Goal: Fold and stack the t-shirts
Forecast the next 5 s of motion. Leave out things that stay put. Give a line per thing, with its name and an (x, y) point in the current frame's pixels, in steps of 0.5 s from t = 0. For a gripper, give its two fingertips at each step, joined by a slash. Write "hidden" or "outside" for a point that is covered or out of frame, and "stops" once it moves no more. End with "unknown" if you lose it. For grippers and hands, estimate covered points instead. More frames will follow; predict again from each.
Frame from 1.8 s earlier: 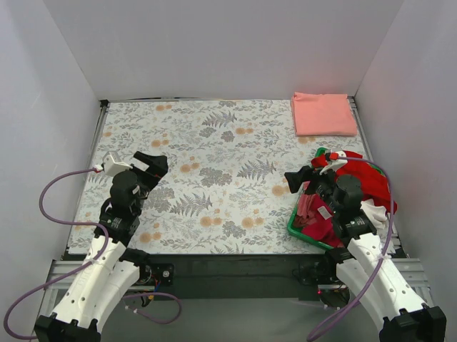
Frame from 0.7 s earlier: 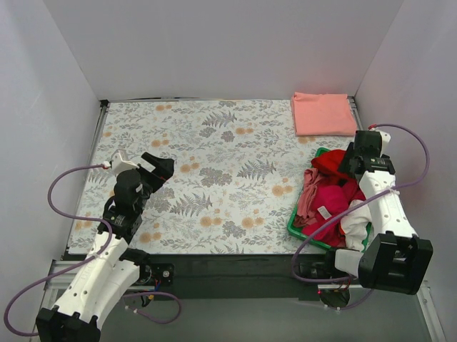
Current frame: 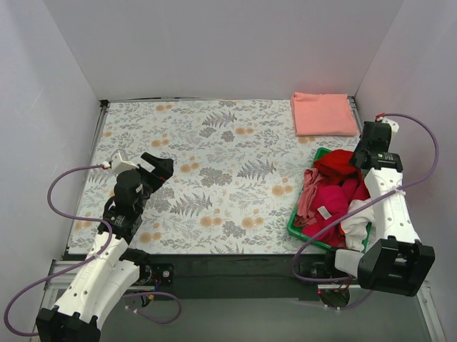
red t-shirt: (348, 169) (359, 146) (288, 129) (212, 149) (215, 171) (218, 182) (218, 182) (218, 182) (219, 183) (216, 162) (209, 159)
robot's left gripper: (154, 174)/(171, 159) (154, 174)/(170, 159) (154, 176)/(172, 161) (154, 178)/(170, 162) (158, 189)/(175, 171) (168, 205)/(183, 188) (175, 190)/(176, 189) (172, 190)/(173, 189) (171, 188)/(173, 187) (165, 152)/(166, 151) (120, 120)/(121, 119)
robot's right gripper: (361, 163)/(361, 163) (380, 101)/(380, 101) (300, 66)/(300, 66) (236, 98)/(236, 98) (263, 170)/(275, 167) (272, 167)/(296, 165) (263, 156)/(284, 149) (241, 149)/(254, 142) (249, 167)/(249, 167) (257, 132)/(257, 132) (299, 117)/(299, 117)

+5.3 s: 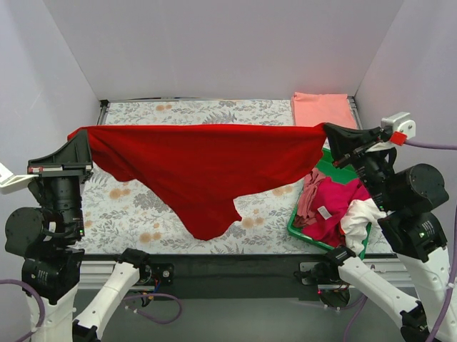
red t-shirt: (204, 165) (196, 162) (198, 168) (198, 168) (198, 168) (198, 168) (198, 168) (198, 166) (196, 162) (193, 160) (191, 159)
robot's left gripper: (83, 128)/(83, 127) (76, 135)/(77, 134) (121, 119)/(122, 117) (132, 137)/(147, 119) (176, 185)/(196, 169) (185, 230)/(206, 216) (182, 230)/(194, 222) (184, 220)/(186, 218) (165, 161)/(166, 160) (110, 135)/(111, 134) (112, 140)/(112, 139)
robot's right gripper: (324, 121)/(324, 121) (318, 135)/(318, 135) (280, 128)/(280, 128) (261, 140)/(282, 138) (273, 169)/(293, 166) (272, 176)/(291, 173) (271, 177)/(290, 174) (271, 178)/(290, 174) (264, 181)/(284, 176) (257, 179)/(276, 172) (238, 177)/(252, 170)

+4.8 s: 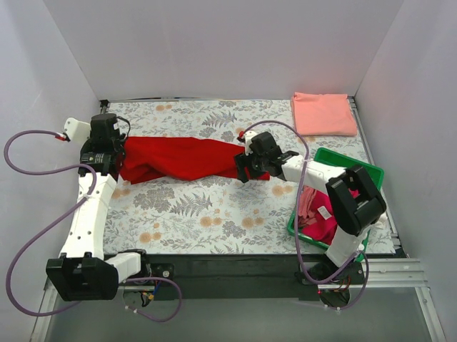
red t-shirt: (191, 159) (191, 159) (191, 159) (192, 160) (199, 165) (195, 157) (189, 141) (157, 178) (192, 179) (205, 178) (205, 176)
robot's left gripper: (112, 140)/(112, 139) (111, 141)/(112, 139) (113, 141)/(114, 140) (115, 142)/(116, 141) (121, 148)/(122, 147) (117, 127)/(118, 125) (61, 76)/(62, 75) outside (90, 53)/(91, 52) (153, 108)/(165, 97) (154, 115)/(169, 102)
robot's right gripper: (238, 177)/(252, 170) (232, 174)/(239, 171) (227, 172)/(231, 171) (235, 174)/(235, 174) (270, 197)/(270, 197) (275, 149)/(275, 149) (315, 100)/(315, 100) (353, 108)/(353, 108) (304, 93)/(304, 93) (273, 116)/(281, 115) (267, 117)/(286, 113)

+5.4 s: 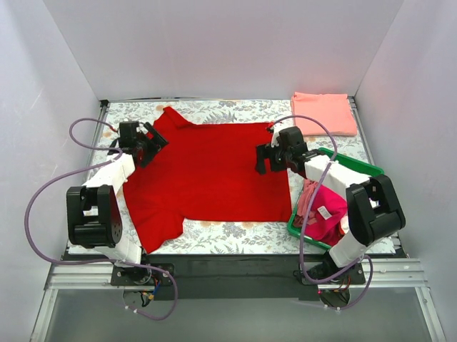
red t-shirt: (204, 175) (204, 175) (202, 156) (201, 150) stops
robot's left gripper: (152, 158)/(167, 142) (151, 170)/(167, 154) (149, 149)/(164, 134) (149, 139)/(165, 125) (143, 159)/(157, 138) (150, 218)/(161, 195) (147, 218)/(154, 197) (147, 212)/(148, 208) (148, 209)/(149, 208) (149, 204)/(149, 202) (149, 204)/(150, 203)
robot's right gripper: (256, 168)/(276, 163) (258, 169)/(277, 164) (254, 154)/(274, 150) (253, 143)/(272, 139) (264, 143)/(286, 141) (270, 178)/(291, 176) (269, 180)/(289, 177) (270, 180)/(289, 178) (269, 181)/(288, 181) (266, 189)/(279, 189) (269, 188)/(282, 191)

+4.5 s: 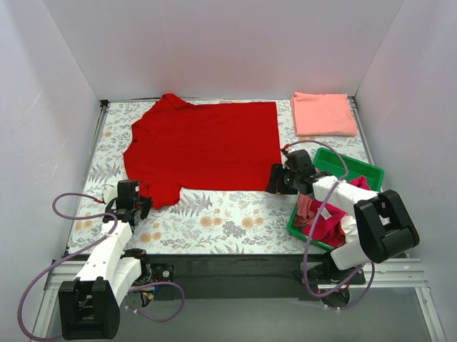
red t-shirt: (201, 150) (201, 150) (201, 150) (201, 150) (202, 148) (201, 142) (203, 138) (206, 134) stops
robot's left gripper: (149, 204)/(149, 202) (149, 204)/(150, 203) (149, 204)/(150, 203) (149, 203)/(149, 202) (149, 184)/(150, 182) (150, 160)/(150, 159) (147, 142)/(147, 141) (147, 132)/(148, 131) (151, 122)/(152, 121) (153, 123)/(161, 116) (146, 136)/(162, 121)
robot's right gripper: (266, 189)/(279, 190) (269, 188)/(282, 191) (274, 187)/(281, 189) (278, 187)/(278, 187) (277, 179)/(277, 179) (273, 155)/(273, 155) (277, 144)/(277, 144) (277, 137)/(277, 137) (277, 136)/(277, 136) (273, 133)/(281, 135) (261, 134)/(280, 134)

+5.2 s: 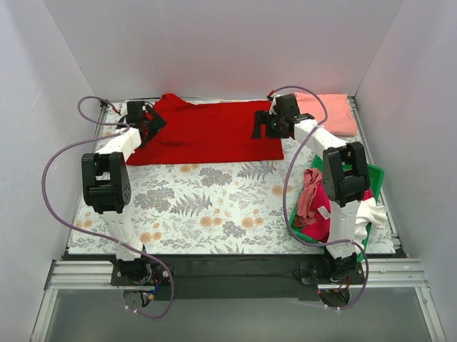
red t-shirt: (206, 133) (206, 135) (206, 161) (204, 182) stops
robot's left gripper: (148, 141)/(163, 126) (150, 154)/(164, 138) (147, 187)/(157, 167) (141, 211)/(149, 187) (161, 215)/(172, 194) (161, 206)/(171, 190) (165, 200)/(166, 199) (167, 188)/(168, 187) (175, 189)/(176, 188) (176, 187)/(177, 186) (173, 185)/(182, 178)
robot's right gripper: (253, 137)/(272, 136) (252, 148)/(269, 147) (255, 175)/(274, 172) (257, 199)/(277, 195) (258, 191)/(279, 187) (259, 191)/(280, 187) (260, 191)/(281, 188) stops

